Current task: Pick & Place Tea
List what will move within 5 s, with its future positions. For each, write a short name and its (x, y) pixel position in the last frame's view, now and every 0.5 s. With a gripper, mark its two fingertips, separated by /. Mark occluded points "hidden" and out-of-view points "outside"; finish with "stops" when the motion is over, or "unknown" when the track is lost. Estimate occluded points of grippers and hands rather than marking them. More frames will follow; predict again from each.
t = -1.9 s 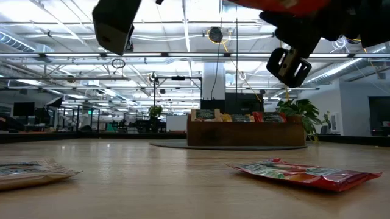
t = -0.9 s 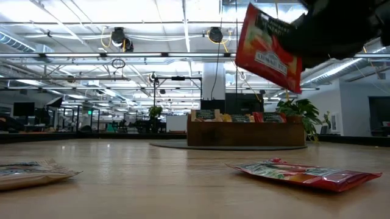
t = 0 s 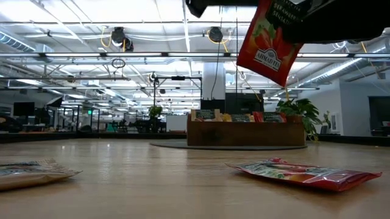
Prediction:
red strawberry tea packet: (274, 38) (272, 39) (267, 42) (263, 47) (265, 45) (272, 51) (279, 60) (283, 74) (279, 96) (276, 116) (275, 123)
robot's left gripper: outside (264, 19)/(273, 1) (269, 12)/(269, 11) (264, 20)/(264, 20) (266, 17)/(266, 17) (267, 15)/(267, 15) outside (66, 5)/(62, 3) (74, 52)/(73, 51) (76, 52)/(67, 50) (80, 54)/(68, 51)
robot's right gripper: (281, 41)/(281, 42) (282, 41)/(282, 41) (276, 44)/(276, 44) (288, 40)/(283, 43) (293, 13)/(279, 31) (277, 42)/(274, 46) (290, 58)/(290, 58) (291, 73)/(291, 73) (281, 85)/(281, 85) (279, 116)/(279, 116) (280, 127)/(280, 127)

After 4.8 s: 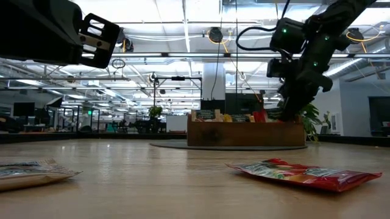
tan vanilla cinnamon tea packet: (21, 174) (21, 174) (21, 174) (21, 174) (21, 174) (21, 174) (21, 174) (73, 167) (95, 169) (90, 170) (109, 168)
robot's left gripper: (75, 52)/(71, 52) (81, 54)/(67, 51) (94, 16)/(81, 7) (28, 8)/outside outside outside outside (57, 179)/(53, 178) (63, 176)/(59, 175) (67, 130)/(61, 127) (64, 150)/(52, 142)
robot's right gripper: (282, 125)/(282, 125) (277, 119)/(276, 120) (264, 62)/(260, 69) (267, 46)/(265, 48) (221, 43)/(221, 43) (181, 62)/(181, 62) (97, 127)/(97, 127) (98, 137)/(98, 137) (103, 167)/(103, 167) outside (129, 195)/(129, 195)

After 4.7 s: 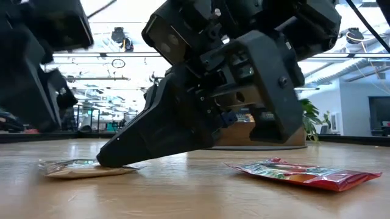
tan vanilla cinnamon tea packet: (89, 168) (122, 167) (107, 167) (95, 166) (92, 167) (89, 167) (85, 166) (80, 165) (102, 119) (130, 61) (141, 64)
robot's left gripper: (52, 131)/(45, 126) (66, 154)/(45, 139) (90, 160)/(87, 137) (82, 192)/(77, 174) (68, 195)/(61, 188) (25, 170)/(20, 161) (37, 199)/(31, 185) (65, 186)/(62, 182) (76, 131)/(76, 130) (122, 58)/(120, 58) (129, 62)/(129, 62)
robot's right gripper: outside (128, 174)/(128, 174) (129, 199)/(129, 199) (132, 216)/(132, 216) (134, 218)/(134, 218) outside outside outside (139, 162)/(139, 162) (200, 61)/(200, 61) (239, 37)/(239, 37)

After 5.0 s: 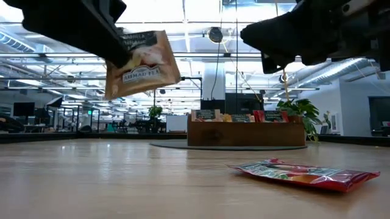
tan vanilla cinnamon tea packet: (141, 64) (149, 65) (158, 66) (167, 68) (168, 69) (170, 75) (172, 82) (183, 82) (195, 82) (194, 74) (199, 76)
robot's left gripper: (129, 62)/(129, 62) (145, 62)/(144, 63) (149, 60)/(148, 61) (157, 65)/(157, 65) (159, 66)/(159, 66) (163, 68)/(163, 68) (162, 68)/(160, 69) (150, 57)/(129, 58) (151, 62)/(132, 64) (154, 64)/(139, 65) (157, 67)/(144, 67)
robot's right gripper: (239, 37)/(239, 37) (242, 50)/(240, 52) (235, 53)/(233, 55) (194, 40)/(193, 60) (176, 42)/(176, 68) (175, 50)/(175, 58) (179, 59)/(179, 59) (193, 70)/(193, 70) (208, 77)/(208, 77) (207, 75)/(207, 75) (209, 62)/(209, 62)

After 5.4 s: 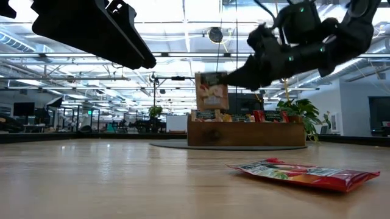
tan vanilla cinnamon tea packet: (212, 91) (211, 94) (209, 101) (207, 109) (205, 116) (203, 122) stops
robot's left gripper: (158, 66)/(145, 66) (161, 64)/(150, 65) (166, 72)/(158, 74) (166, 72)/(158, 75) (166, 72)/(158, 75) (166, 72)/(158, 75) (166, 74)/(156, 75) (164, 76)/(156, 78) (164, 104)/(170, 108) (162, 120)/(162, 120) (167, 123)/(168, 123)
robot's right gripper: (219, 83)/(219, 83) (219, 90)/(219, 90) (215, 104)/(215, 104) (212, 107)/(212, 107) (212, 118)/(212, 118) (209, 125)/(209, 125) (206, 113)/(207, 114) (230, 86)/(230, 88) (286, 104)/(286, 104) (296, 93)/(296, 93) (303, 93)/(303, 93)

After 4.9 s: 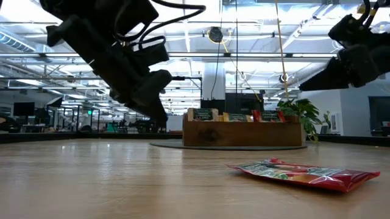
robot's left gripper: (167, 122)/(169, 122) (167, 123)/(168, 124) (168, 128)/(169, 128) (179, 146)/(180, 147) (182, 147)/(182, 147) (181, 147)/(182, 147) (181, 146)/(181, 146) (181, 146)/(181, 146) (179, 142)/(180, 143) (175, 144)/(177, 145) (164, 143)/(165, 144)
robot's right gripper: (302, 92)/(302, 92) (315, 110)/(315, 110) (315, 133)/(315, 133) (309, 140)/(309, 140) (300, 144)/(300, 144) (299, 146)/(299, 146) (299, 148)/(299, 148) (299, 147)/(299, 147) (297, 145)/(297, 145) (298, 145)/(298, 145) (305, 147)/(305, 147)

